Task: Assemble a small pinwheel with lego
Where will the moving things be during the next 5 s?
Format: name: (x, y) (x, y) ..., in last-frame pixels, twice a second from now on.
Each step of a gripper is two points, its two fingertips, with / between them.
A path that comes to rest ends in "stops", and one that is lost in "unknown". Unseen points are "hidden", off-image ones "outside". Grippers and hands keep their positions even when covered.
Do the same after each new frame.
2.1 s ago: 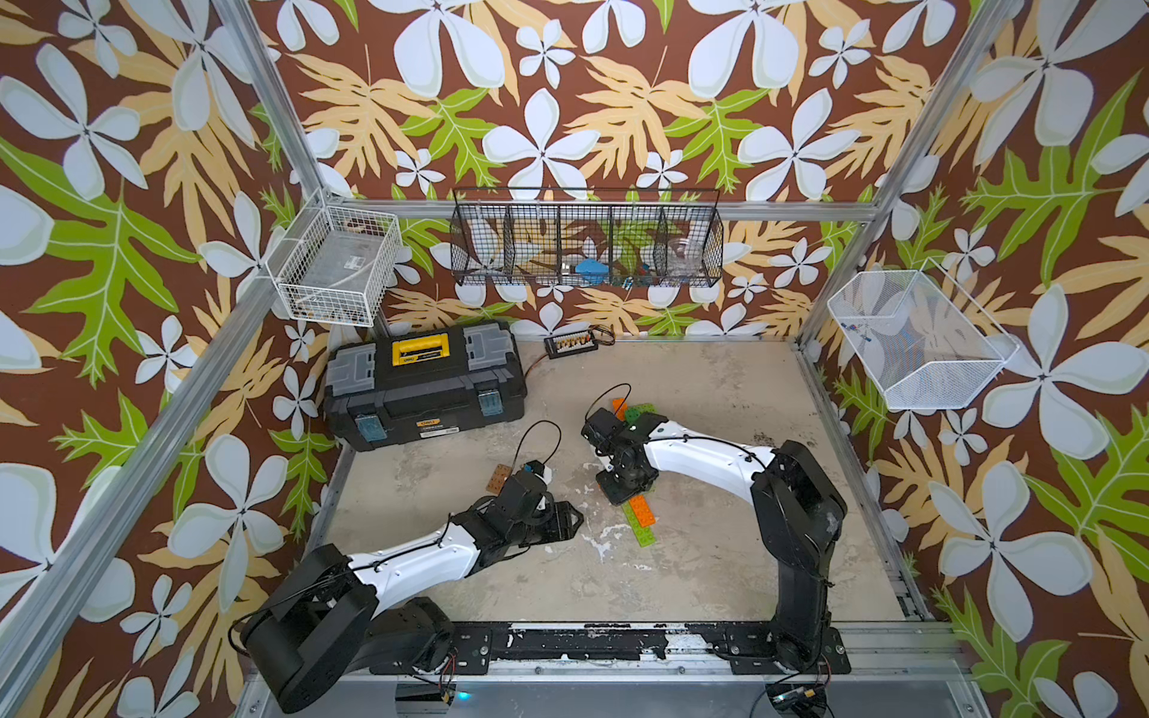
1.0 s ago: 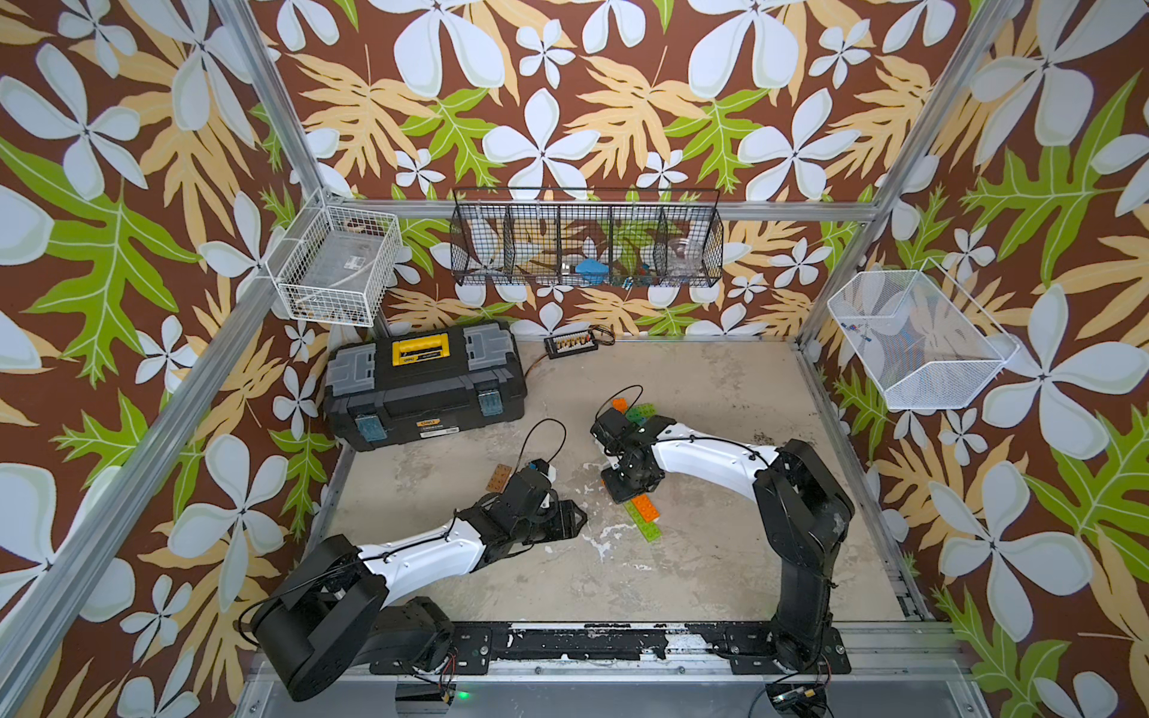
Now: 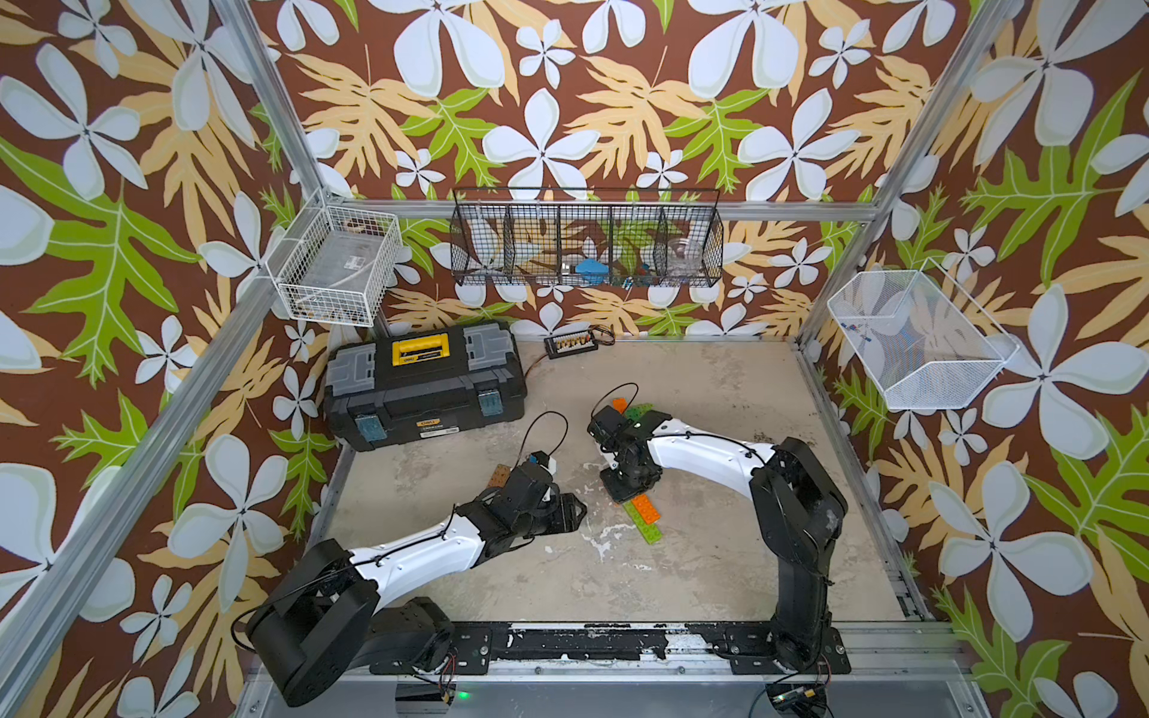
brown lego brick: (499, 479) hidden hidden hidden hidden hidden hidden hidden (583, 546) stops
robot's left gripper: (561, 514)/(586, 510) (548, 505)/(576, 500) (481, 474)/(520, 467) (488, 479)/(517, 476) (502, 485)/(518, 483) (562, 541)/(578, 546) (570, 547)/(593, 559) (560, 538)/(583, 548) (527, 508)/(546, 499) stops
robot's right gripper: (620, 495)/(623, 494) (613, 488)/(620, 486) (617, 475)/(627, 470) (624, 476)/(633, 472) (632, 465)/(638, 462) (655, 444)/(661, 442) (664, 438)/(672, 436) (657, 459)/(666, 456) (599, 525)/(607, 520) (591, 545)/(598, 540) (594, 544)/(601, 539)

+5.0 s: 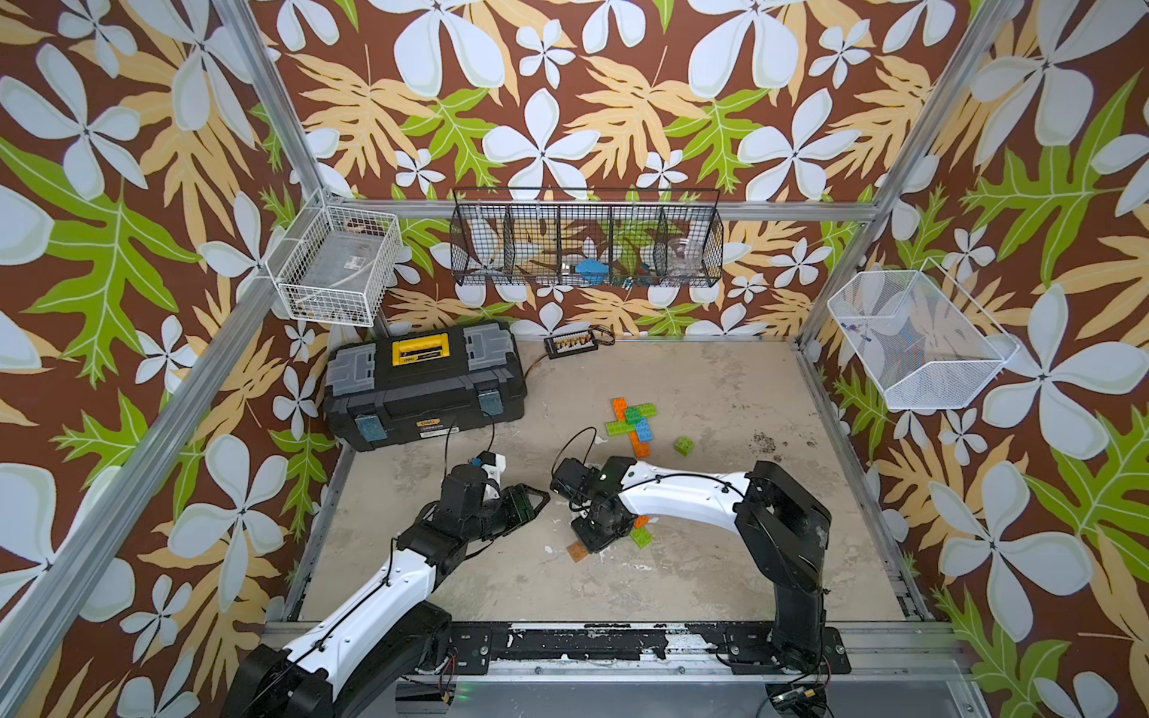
brown lego brick: (583, 546) (583, 546) (585, 546) (605, 529) (607, 520) (606, 518) (605, 516) (603, 515) stops
robot's right gripper: (594, 544)/(601, 539) (595, 546)/(601, 541) (598, 547)/(601, 545) (618, 524)/(621, 522) (619, 517)/(622, 514) (618, 513)/(620, 511) (616, 510)/(618, 508) (618, 512)/(620, 510) (616, 508)/(618, 507) (612, 501)/(616, 498) (627, 487)/(634, 482)

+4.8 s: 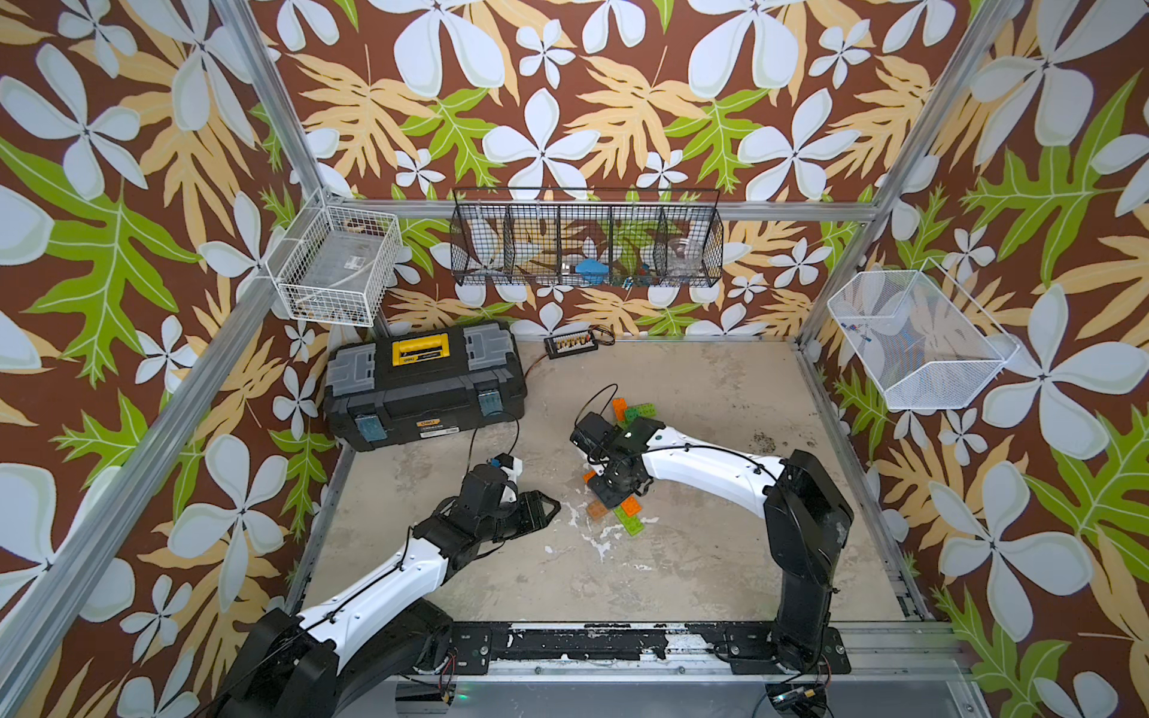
robot's left gripper: (541, 514)/(560, 506) (586, 500)/(608, 500) (633, 496)/(657, 504) (628, 500)/(652, 509) (626, 502)/(649, 511) (599, 489)/(623, 494) (543, 492)/(562, 483) (542, 489)/(561, 480) (543, 490)/(561, 481) (543, 491)/(562, 482) (547, 485)/(574, 478)
robot's right gripper: (609, 494)/(615, 490) (666, 457)/(683, 454) (678, 433)/(696, 437) (677, 438)/(699, 444) (678, 443)/(693, 447) (665, 439)/(677, 440) (611, 481)/(622, 475) (606, 491)/(616, 484) (606, 491)/(616, 484) (607, 497)/(618, 490) (619, 505)/(637, 501)

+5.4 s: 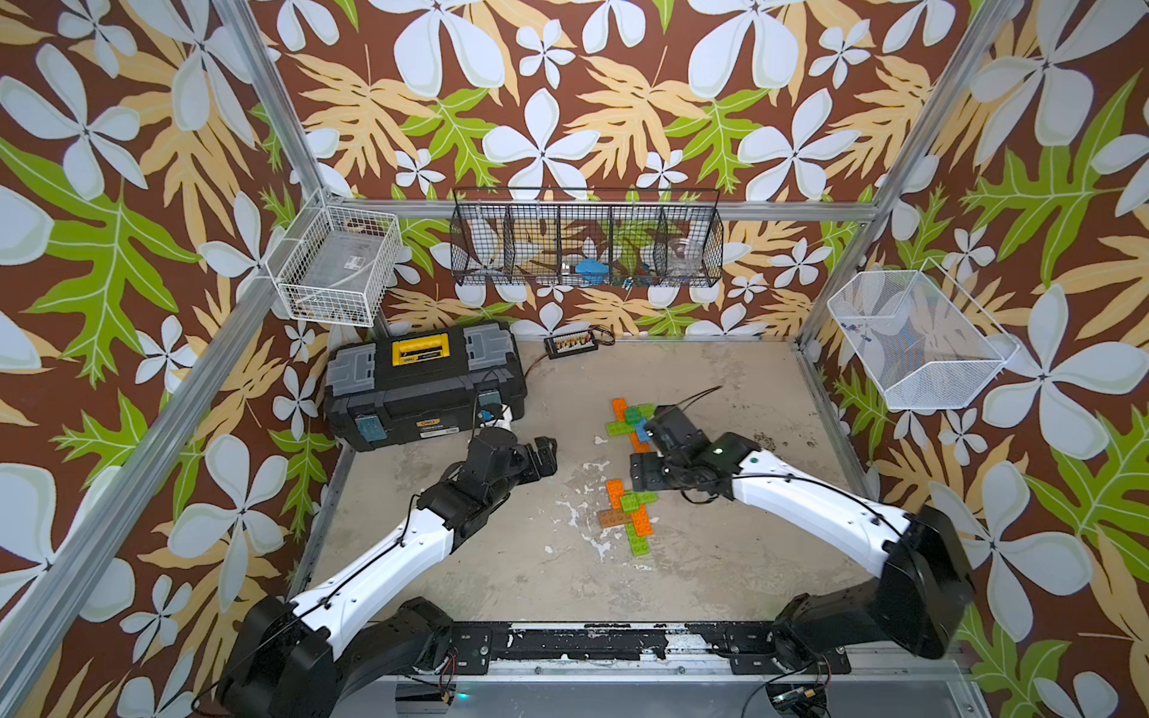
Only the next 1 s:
robot's left gripper: (513, 453)/(554, 442) (421, 459)/(468, 445) (418, 451)/(464, 441)
robot's right gripper: (632, 473)/(673, 470) (719, 436)/(764, 439) (736, 450)/(781, 454)

